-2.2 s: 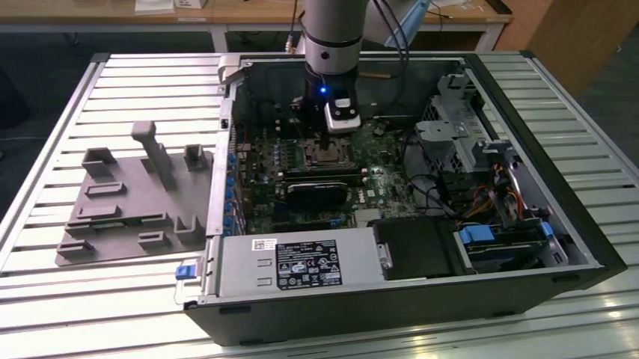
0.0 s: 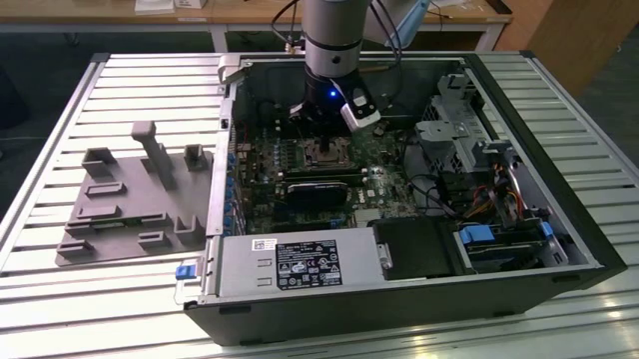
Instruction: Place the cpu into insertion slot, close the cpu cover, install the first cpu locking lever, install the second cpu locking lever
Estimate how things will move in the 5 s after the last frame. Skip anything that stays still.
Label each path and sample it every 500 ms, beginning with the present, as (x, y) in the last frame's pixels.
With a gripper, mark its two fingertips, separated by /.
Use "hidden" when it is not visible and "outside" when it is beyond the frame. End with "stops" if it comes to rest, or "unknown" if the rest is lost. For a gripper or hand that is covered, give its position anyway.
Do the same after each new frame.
gripper: (324, 151)/(324, 151) (325, 151)/(325, 151) (325, 151)/(325, 151) (325, 152)/(325, 152) (325, 152)/(325, 152) (319, 152)/(319, 152) (314, 153)/(314, 153) stops

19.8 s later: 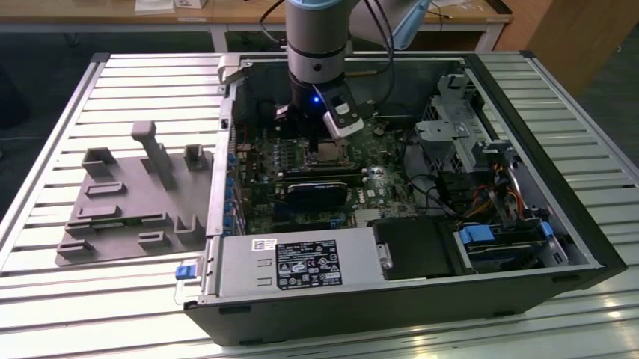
gripper: (314, 151)/(314, 151) (317, 151)/(317, 151) (325, 150)/(325, 150) (329, 151)/(329, 151) (330, 148)/(330, 148) (330, 146)/(330, 146) (330, 145)/(330, 145) (330, 145)/(330, 145) (330, 146)/(330, 146) (326, 146)/(326, 146) (318, 146)/(318, 146)

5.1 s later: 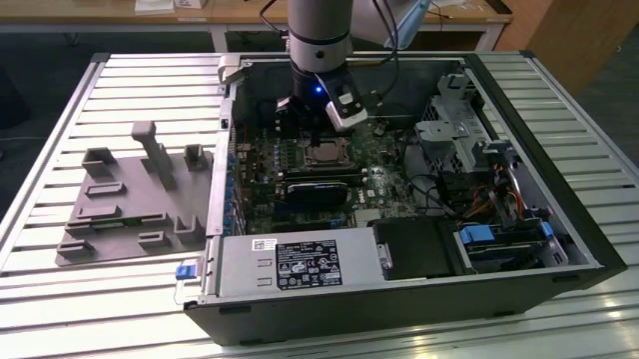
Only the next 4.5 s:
gripper: (316, 146)/(316, 146) (309, 147)/(309, 147) (304, 147)/(304, 147) (304, 145)/(304, 145) (304, 143)/(304, 143) (298, 144)/(298, 144) (297, 140)/(296, 140) (294, 136)/(294, 136) (291, 130)/(290, 130) (289, 125)/(289, 125)

